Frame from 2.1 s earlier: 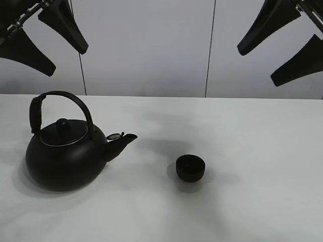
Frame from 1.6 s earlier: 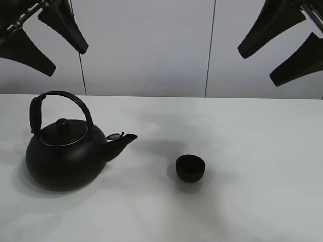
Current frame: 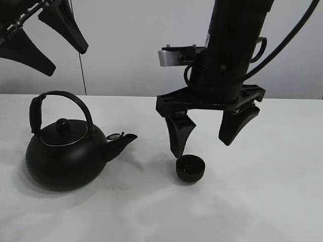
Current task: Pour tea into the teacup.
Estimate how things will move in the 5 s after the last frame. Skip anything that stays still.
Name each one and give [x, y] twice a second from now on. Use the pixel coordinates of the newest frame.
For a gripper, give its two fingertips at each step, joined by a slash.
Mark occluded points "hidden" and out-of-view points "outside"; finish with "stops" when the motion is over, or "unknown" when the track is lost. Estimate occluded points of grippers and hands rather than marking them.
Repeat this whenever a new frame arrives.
small black teacup: [190, 168] [190, 168] [190, 168] [191, 166] [183, 159] [163, 148] [149, 163] [147, 158] [147, 161] stops
right gripper: [178, 156]/[226, 144] [179, 170]/[226, 155] [175, 186]/[221, 172] [180, 182]/[213, 173] [171, 173]/[201, 167] [149, 161]/[180, 158] [136, 177]/[166, 172] [136, 174]/[165, 167] [136, 175]/[165, 169] [133, 169]/[169, 161] outside

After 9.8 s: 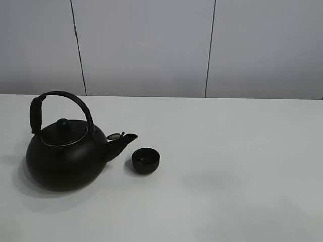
black teapot: [71, 149] [71, 149] [71, 149] [71, 149] [71, 149] [66, 150] [60, 151] [71, 116] [81, 113] [69, 129] [73, 127]
left gripper: outside outside [9, 94]/[5, 90] [36, 117]/[33, 110] [40, 122]/[51, 114] [38, 126]/[49, 108] [34, 125]/[44, 108] [43, 86]/[52, 72] [64, 85]/[64, 68] [68, 105]/[54, 85] [66, 106]/[59, 83]

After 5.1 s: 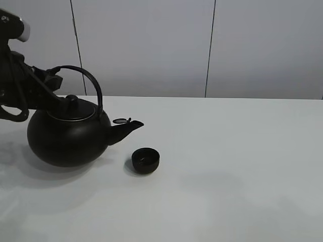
black teapot: [74, 126] [77, 127] [75, 137] [76, 136] [76, 135] [75, 135] [79, 129] [72, 122] [43, 133] [51, 149] [52, 152]
left gripper: [66, 106]/[61, 83] [69, 107]/[65, 84] [69, 118]/[67, 91] [69, 118]/[69, 90] [69, 117]/[70, 90] [68, 117]/[69, 90] [71, 109]/[68, 86] [56, 97]/[50, 83] [20, 110]/[17, 94] [29, 129]/[28, 109] [28, 129]/[32, 109]

